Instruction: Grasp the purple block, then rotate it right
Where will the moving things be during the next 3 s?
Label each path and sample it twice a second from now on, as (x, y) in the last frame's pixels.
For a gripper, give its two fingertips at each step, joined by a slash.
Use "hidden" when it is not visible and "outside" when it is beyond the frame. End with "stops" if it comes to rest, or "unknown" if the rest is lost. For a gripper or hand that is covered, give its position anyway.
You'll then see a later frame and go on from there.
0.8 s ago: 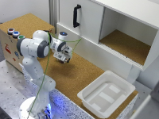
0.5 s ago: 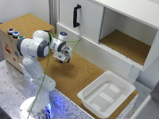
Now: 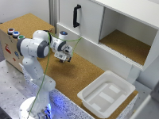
purple block: (63, 60) (64, 58) (65, 59) (66, 60) (67, 61) (67, 64) (67, 64)
gripper: (64, 58)/(61, 57) (65, 56)/(62, 55) (66, 58)/(64, 56) (65, 59)/(65, 57) (68, 60)/(69, 58) (66, 62)/(68, 60) (64, 60)/(68, 56)

